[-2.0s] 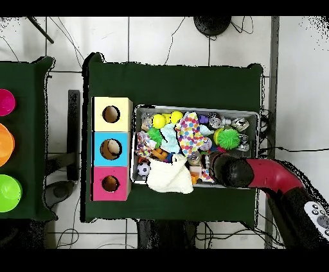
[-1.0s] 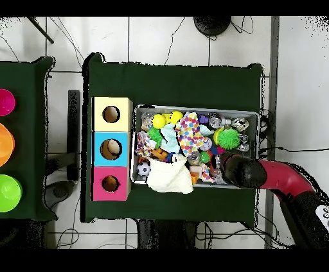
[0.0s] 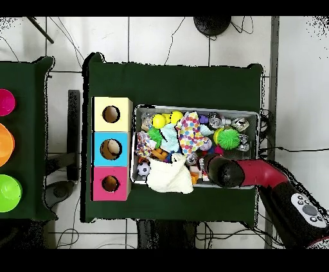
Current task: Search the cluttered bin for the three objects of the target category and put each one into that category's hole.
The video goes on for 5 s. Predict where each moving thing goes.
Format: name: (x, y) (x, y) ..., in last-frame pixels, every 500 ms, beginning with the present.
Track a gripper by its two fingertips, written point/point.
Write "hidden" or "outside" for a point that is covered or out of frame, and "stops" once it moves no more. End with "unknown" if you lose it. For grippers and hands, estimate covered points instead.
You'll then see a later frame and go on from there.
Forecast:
cream cloth: (170, 176) (170, 176) (170, 176) (170, 176) (168, 176) (164, 176) (162, 177) (159, 178) (157, 179) (156, 182) (154, 188)
orange toy block: (199, 178) (199, 178) (199, 178) hidden hidden hidden hidden (194, 174) (193, 176) stops
gripper: (202, 157)/(202, 157) (202, 153)/(202, 153) (199, 149)/(199, 149) (195, 147)/(195, 147) (185, 151)/(185, 151) (180, 156)/(180, 156) (178, 160)/(178, 160) (176, 161)/(176, 161) (176, 163)/(176, 163) (175, 165)/(175, 165) (174, 171)/(174, 171)

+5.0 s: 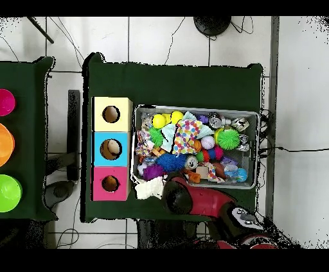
cream cloth: (154, 188) (160, 191) (157, 197) stops
large polka-dot cloth: (187, 137) (187, 137) (187, 137) (187, 137) (187, 137) (187, 137) (185, 136) (176, 136) (161, 138) (145, 142) (147, 144)
light blue cloth: (179, 132) (179, 132) (179, 132) (179, 132) (179, 132) (179, 132) (178, 132) (173, 131) (167, 132) (163, 135) (163, 136)
orange toy block: (192, 178) hidden hidden (217, 177) (217, 175) (216, 174) (216, 173) (216, 173) (216, 173) hidden (217, 173)
silver can: (191, 163) (194, 162) (195, 164) (196, 167) (196, 168) (194, 170) (194, 170) (194, 170) (194, 170) hidden hidden
white ball: (208, 142) (208, 142) (208, 140) (208, 139) (209, 137) hidden hidden hidden (209, 131) stops
small basketball: (195, 145) (195, 145) (195, 145) (195, 145) (194, 144) hidden hidden hidden hidden (180, 144) (180, 144)
gripper: (174, 171)/(174, 171) (189, 174)/(189, 174) (206, 165)/(206, 165) (209, 154)/(209, 154) (209, 151)/(209, 151) (204, 142)/(204, 142) (195, 142)/(195, 142) (185, 135)/(185, 135) (169, 139)/(169, 139) (152, 146)/(152, 146) (152, 153)/(152, 153)

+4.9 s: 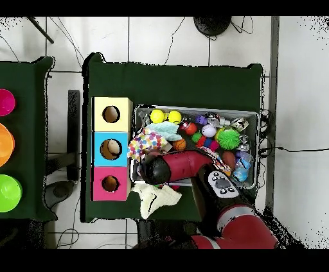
gripper: (152, 153)/(152, 153) (166, 154)/(166, 154) (202, 161)/(202, 161) (218, 162)/(218, 162) (219, 149)/(219, 149) (221, 136)/(221, 136) (219, 127)/(219, 127) (218, 127)/(218, 127) (218, 129)/(218, 129) (218, 129)/(218, 129) (212, 141)/(212, 141)

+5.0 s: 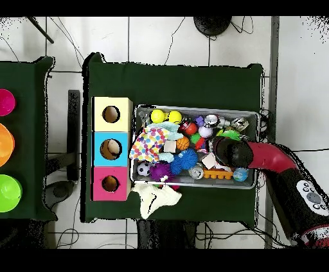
large polka-dot cloth: (148, 144) (148, 144) (148, 144) (148, 144) (148, 144) (148, 144) (148, 145) (151, 148) (154, 150) (162, 150) (173, 148)
small soccer ball: (143, 169) (143, 169) (143, 169) (143, 169) (143, 169) (143, 169) (143, 169) hidden hidden hidden (155, 170)
blue spiky toy: (184, 161) (184, 161) (184, 161) (184, 161) (184, 161) hidden hidden (185, 160) (185, 160) (188, 160) (193, 157)
gripper: (212, 142)/(212, 142) (213, 146)/(213, 146) (212, 147)/(212, 147) (209, 149)/(209, 149) (187, 145)/(187, 145) (168, 153)/(168, 153) (153, 162)/(153, 162) (145, 163)/(145, 163) (144, 159)/(144, 159) (152, 159)/(152, 159) (165, 159)/(165, 159)

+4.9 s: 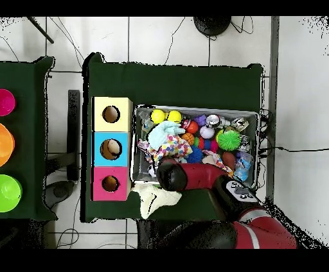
large polka-dot cloth: (173, 148) (174, 147) (173, 148) (171, 149) (170, 149) (176, 145) (183, 140) (192, 134) (195, 132) stops
gripper: (163, 159)/(163, 159) (165, 160)/(165, 160) (163, 160)/(163, 160) (157, 162)/(157, 162) (152, 163)/(152, 163) (166, 166)/(166, 166) (176, 162)/(176, 162) (166, 162)/(166, 162) (151, 161)/(151, 161) (147, 162)/(147, 162) (146, 164)/(146, 164)

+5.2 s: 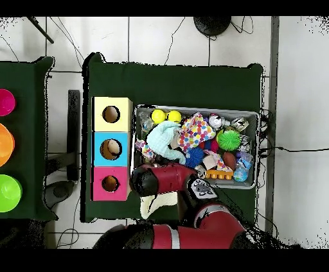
large polka-dot cloth: (195, 132) (195, 132) (196, 132) (197, 131) (198, 130) (198, 129) (198, 129) (196, 129) (189, 128) (190, 128) (198, 129)
orange toy block: (220, 174) (220, 174) (222, 174) hidden (232, 176) (233, 177) (235, 177) (235, 177) (235, 177) hidden (235, 177)
blue spiky toy: (194, 156) (194, 156) (198, 157) (202, 160) (203, 165) (203, 165) (202, 164) (202, 164) (202, 164) (202, 162) (204, 160)
silver can: (200, 171) (200, 171) hidden hidden (214, 173) (214, 173) (214, 173) (214, 173) (214, 173) hidden hidden
gripper: (145, 166)/(145, 166) (146, 167)/(146, 167) (164, 166)/(164, 166) (173, 162)/(173, 162) (180, 156)/(180, 156) (193, 148)/(193, 148) (204, 138)/(204, 138) (206, 137)/(206, 137) (188, 138)/(188, 138) (153, 145)/(153, 145) (134, 152)/(144, 148)

